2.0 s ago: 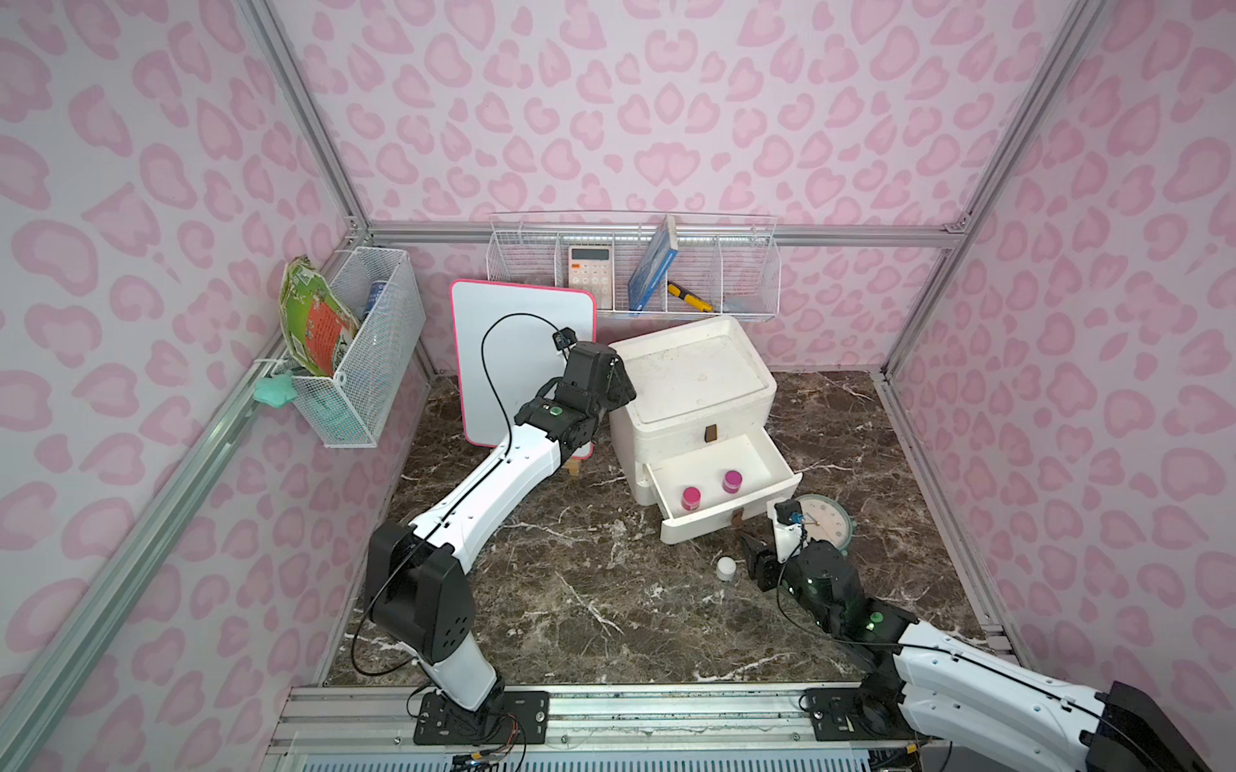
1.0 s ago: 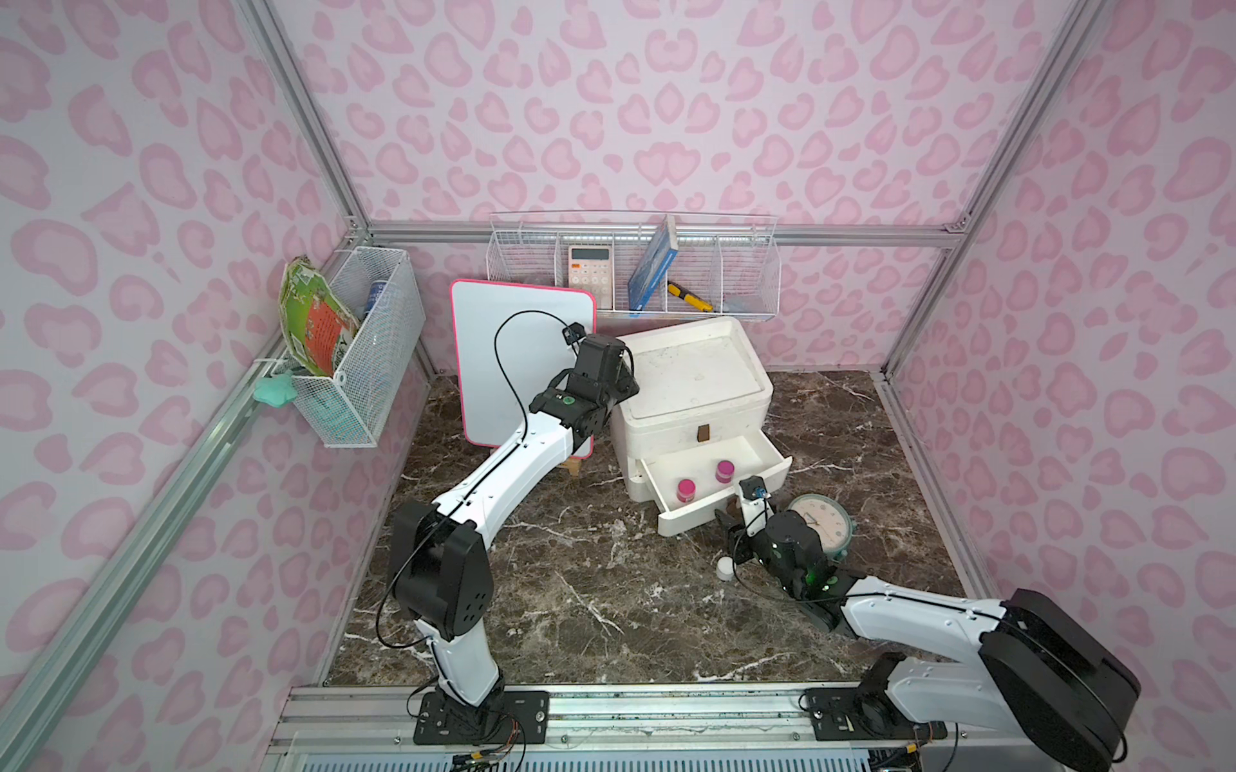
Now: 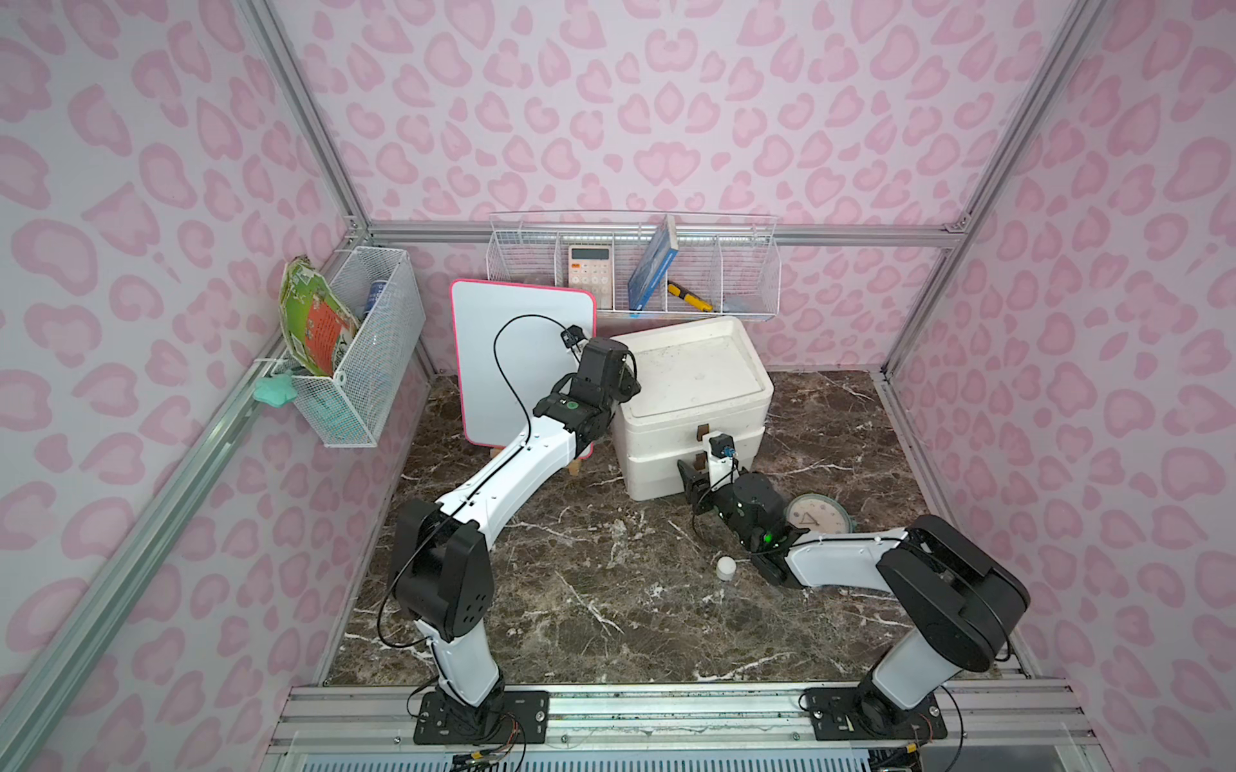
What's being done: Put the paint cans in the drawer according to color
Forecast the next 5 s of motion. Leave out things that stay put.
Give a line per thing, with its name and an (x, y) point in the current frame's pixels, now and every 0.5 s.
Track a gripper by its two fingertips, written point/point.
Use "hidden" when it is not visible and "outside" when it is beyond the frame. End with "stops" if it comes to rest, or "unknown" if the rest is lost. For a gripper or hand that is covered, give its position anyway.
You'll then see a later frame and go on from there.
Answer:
robot's right gripper: (680, 462)/(704, 453) (684, 460)/(711, 451) (675, 458)/(696, 451) (685, 470)/(711, 463) (693, 489)/(719, 484) (693, 478)/(709, 474) (704, 485)/(709, 484) (687, 478)/(708, 472) (697, 476)/(701, 475) (709, 492)/(710, 492) (714, 514)/(715, 513)

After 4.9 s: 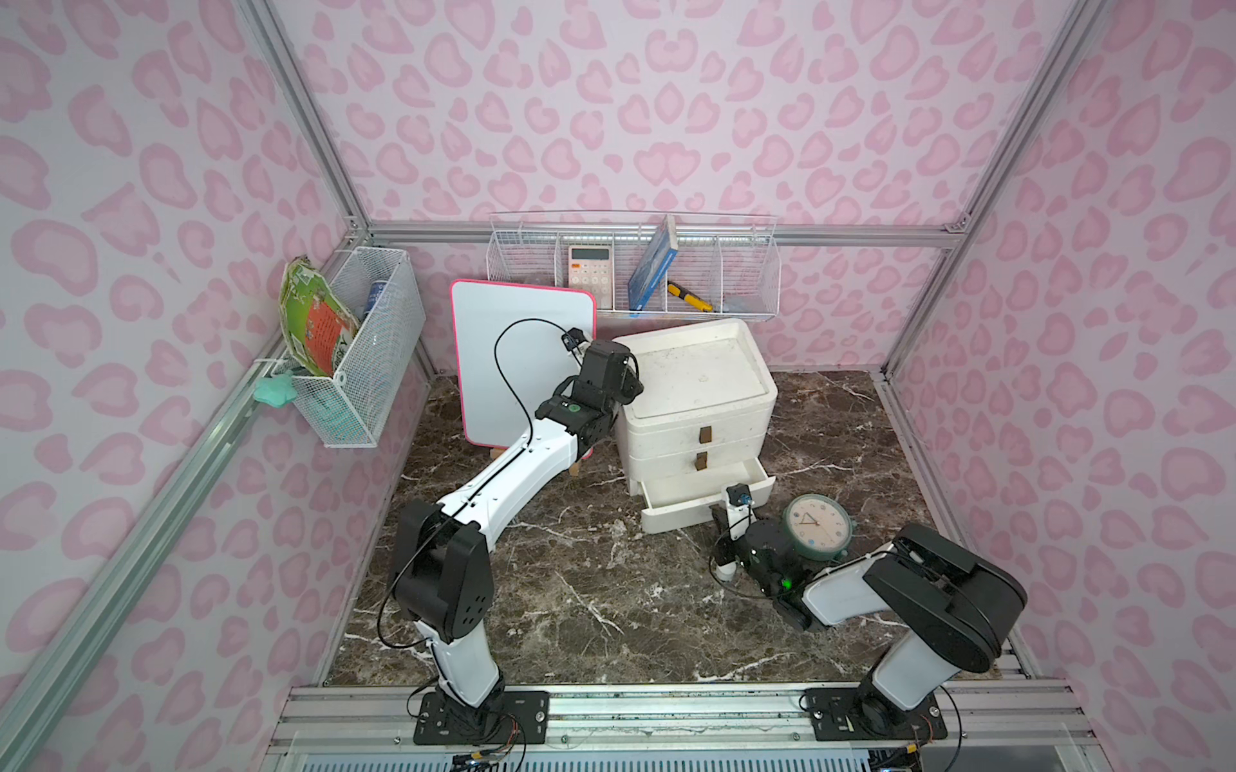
robot's left gripper: (615, 374)/(625, 367) (615, 374)/(625, 366) (615, 374)/(625, 367) (615, 374)/(625, 367) (608, 385)/(633, 370) (622, 452)/(655, 457) (659, 518)/(688, 535) (654, 517)/(682, 533) (647, 517)/(675, 531) (637, 518)/(665, 529) (634, 519)/(661, 530)
robot's right gripper: (714, 511)/(715, 511) (713, 523)/(715, 523) (716, 531)/(718, 530) (717, 537)/(719, 536) (710, 527)/(732, 518) (751, 522)/(782, 522) (749, 554)/(775, 552) (748, 552)/(768, 550) (749, 531)/(763, 529) (726, 490)/(741, 487) (725, 496)/(739, 494)

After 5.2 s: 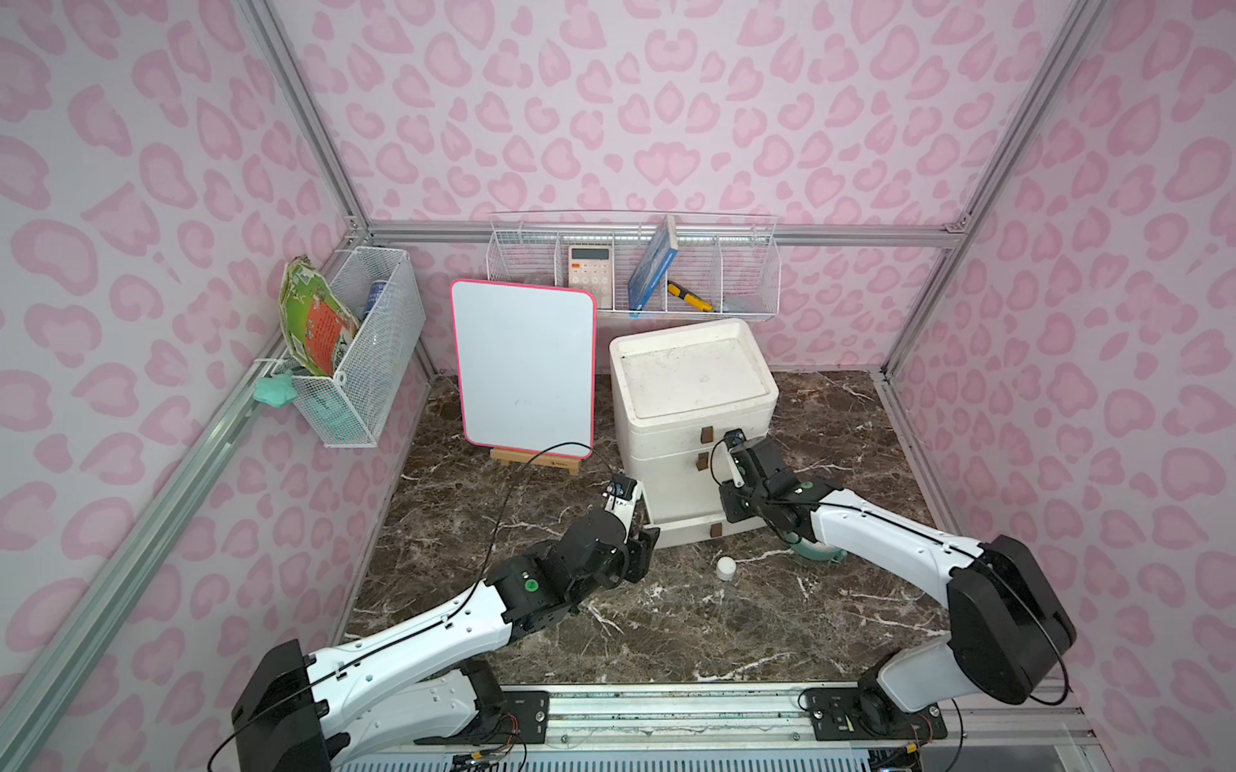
robot's left gripper: (633, 518)/(661, 530) (625, 522)/(652, 532) (616, 520)/(643, 530) (614, 518)/(641, 528) (630, 516)/(659, 528) (691, 546)/(719, 570) (708, 548)/(735, 570) (727, 551)/(747, 567) (724, 555)/(740, 568) (718, 558)/(735, 572) (709, 567)/(730, 583)
robot's right gripper: (725, 493)/(738, 488) (719, 489)/(726, 476) (718, 494)/(719, 478) (718, 510)/(719, 489) (707, 472)/(712, 445) (791, 454)/(818, 452) (825, 466)/(854, 469) (828, 468)/(857, 471) (825, 468)/(853, 470) (822, 469)/(851, 471) (815, 472)/(845, 473)

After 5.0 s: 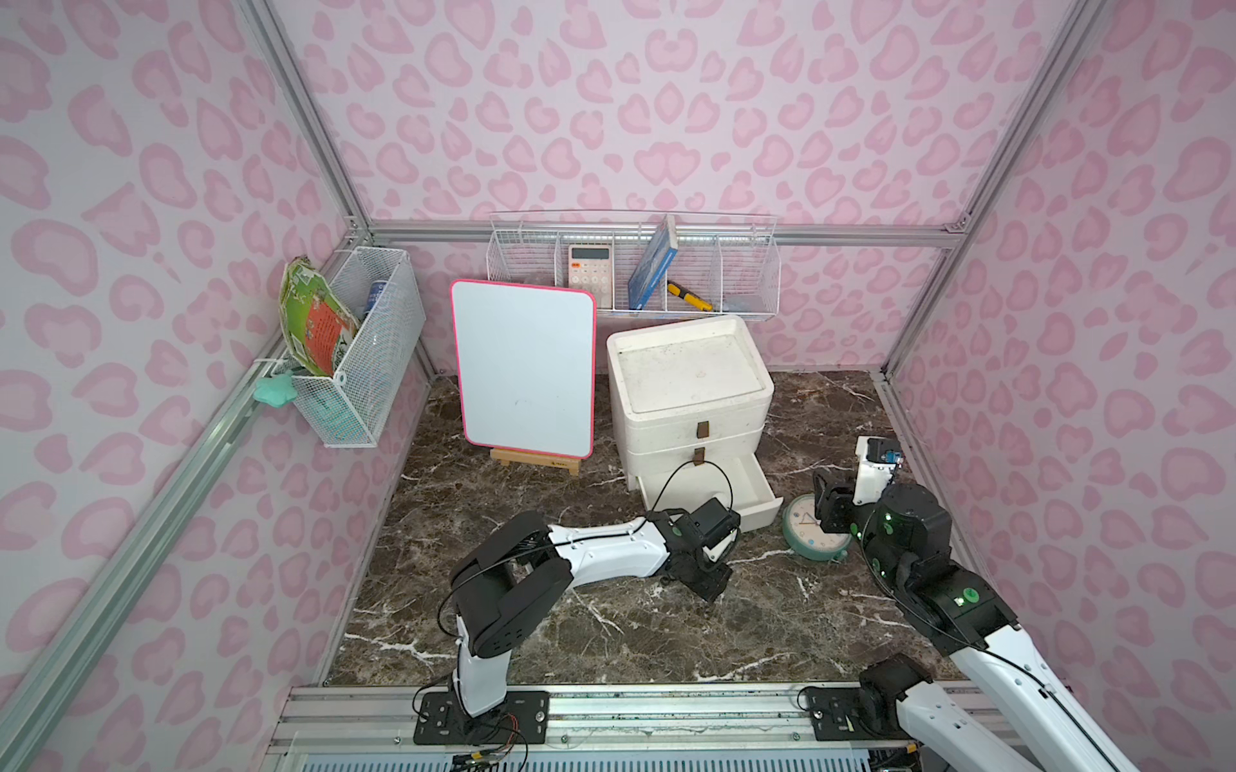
white paint can: hidden (711, 591) (705, 587) (705, 587) (705, 587) (697, 583) (684, 575) (677, 564) (673, 557) (668, 552) (665, 543)
robot's left gripper: (709, 567)/(730, 583) (690, 552)/(717, 568) (642, 518)/(672, 521) (636, 522)/(664, 524) (637, 521)/(664, 523) (637, 521)/(664, 523) (630, 523)/(657, 523) (663, 563)/(685, 551) (667, 553)/(681, 538) (665, 548)/(675, 538) (665, 538)/(671, 530)
robot's right gripper: (815, 472)/(845, 473) (786, 492)/(816, 490) (704, 602)/(727, 582) (703, 598)/(727, 579) (699, 600)/(717, 583) (698, 599)/(706, 589) (684, 593)/(692, 581) (667, 576)/(675, 562) (667, 570)/(673, 556) (660, 564)/(666, 550) (655, 564)/(666, 540)

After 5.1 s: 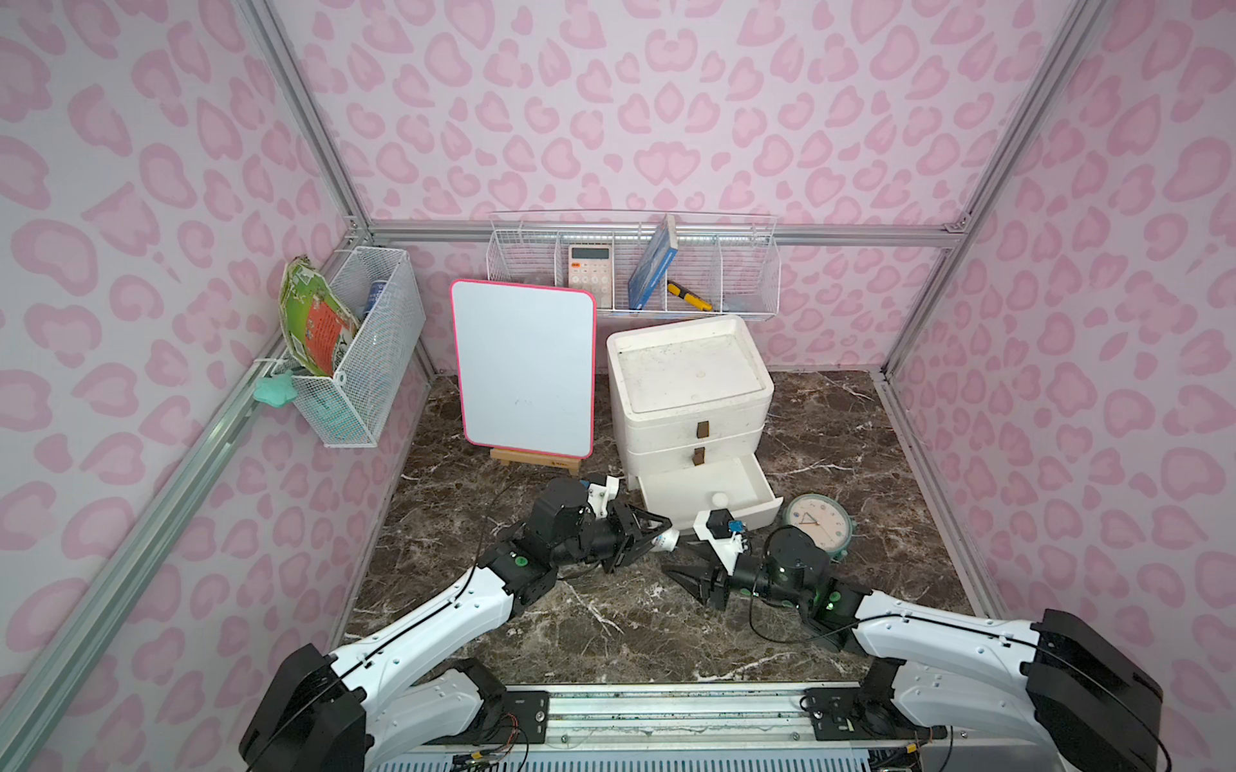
white paint can: (664, 540) (668, 519) (669, 511) (670, 511) hidden hidden hidden hidden (666, 513) stops
robot's left gripper: (665, 532)/(670, 522) (668, 514)/(670, 503) (669, 510)/(671, 499) (669, 512)/(670, 501) (620, 502)/(636, 476) (536, 533)/(569, 511) (531, 538)/(564, 516) (534, 526)/(569, 505) (555, 481)/(594, 464) (561, 421)/(599, 402) (585, 397)/(620, 382)
robot's right gripper: (662, 568)/(673, 543) (670, 544)/(680, 520) (665, 532)/(675, 508) (667, 520)/(673, 506) (654, 486)/(664, 477) (652, 504)/(666, 497) (662, 513)/(676, 507) (650, 498)/(674, 488) (702, 546)/(718, 539) (715, 566)/(734, 560) (705, 550)/(723, 543)

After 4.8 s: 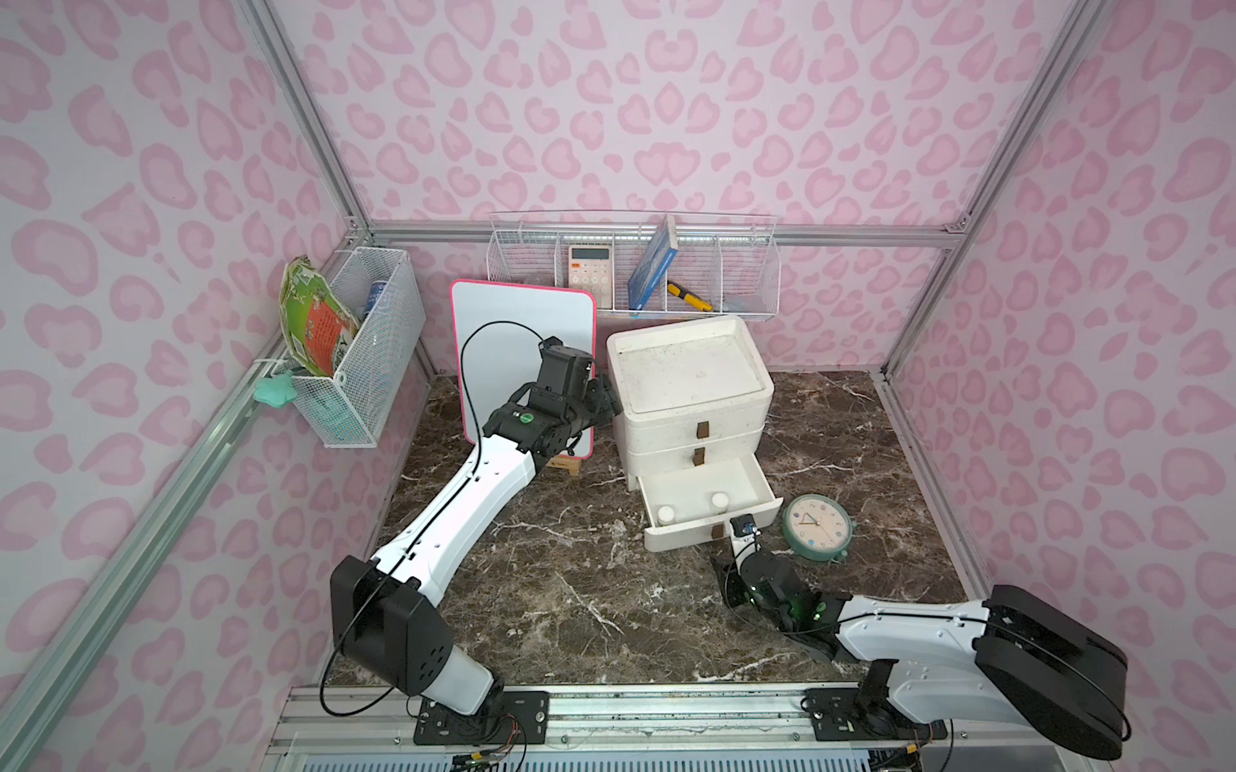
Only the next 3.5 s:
white bottom drawer: (707, 500) (706, 498) (700, 486) (696, 477) stops
robot's left gripper: (576, 401)/(610, 386) (601, 376)/(632, 364) (616, 378)/(630, 373) (618, 378)/(630, 372) (618, 379)/(630, 373) (597, 395)/(625, 383) (453, 488)/(503, 464) (454, 501)/(501, 484)
robot's right gripper: (711, 558)/(730, 551) (702, 543)/(720, 536) (697, 517)/(714, 510) (680, 483)/(696, 478) (681, 473)/(697, 470) (737, 467)/(758, 466) (853, 470)/(885, 480) (824, 480)/(859, 481)

